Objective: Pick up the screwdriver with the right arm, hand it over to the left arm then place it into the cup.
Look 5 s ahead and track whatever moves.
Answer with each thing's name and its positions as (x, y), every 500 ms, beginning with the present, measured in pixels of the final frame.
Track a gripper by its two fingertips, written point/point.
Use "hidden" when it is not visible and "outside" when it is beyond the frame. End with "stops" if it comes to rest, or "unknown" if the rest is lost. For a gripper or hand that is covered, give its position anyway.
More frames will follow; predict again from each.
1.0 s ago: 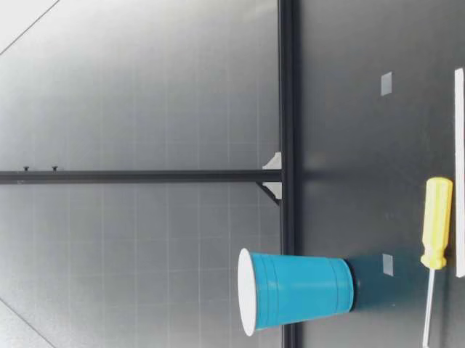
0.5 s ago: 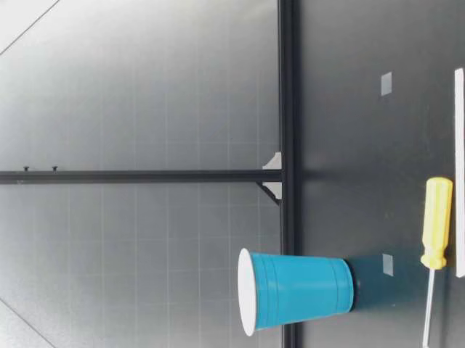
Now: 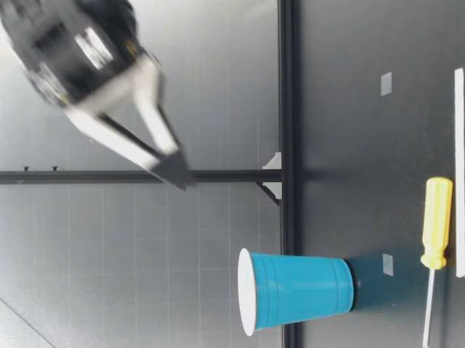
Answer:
yellow-handled screwdriver: (435, 245) (435, 245) (435, 245) (435, 245) (437, 245) (417, 245) (397, 246) (266, 275) (134, 304) (141, 313) (143, 314)
right gripper: (186, 187)/(193, 181) (320, 249)/(315, 245) (411, 261)/(398, 262) (444, 260)/(429, 257) (454, 250)/(440, 249) (432, 251)/(420, 249) (409, 252)/(400, 249) (264, 287)/(263, 283) (120, 323)/(126, 318) (127, 333)/(133, 326) (131, 333)/(138, 325)
left gripper: outside outside outside outside outside outside outside outside outside (86, 340)/(81, 330) (69, 335)/(72, 330)

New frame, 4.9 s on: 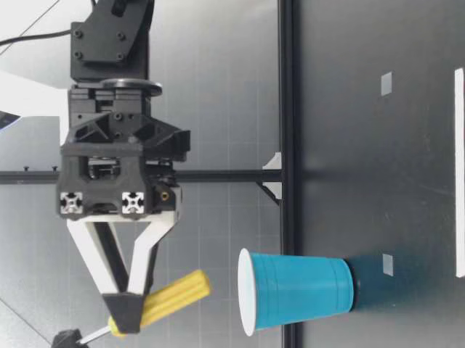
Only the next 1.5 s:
yellow-handled screwdriver: (142, 313) (147, 315) (160, 316) (173, 311)
right gripper: (129, 333)/(135, 326) (140, 334)/(150, 320) (98, 269)/(120, 252) (38, 213)/(70, 202)
left gripper: (68, 335)/(72, 330) (71, 334)/(74, 329) (96, 331)/(99, 327) (125, 318)/(126, 315)

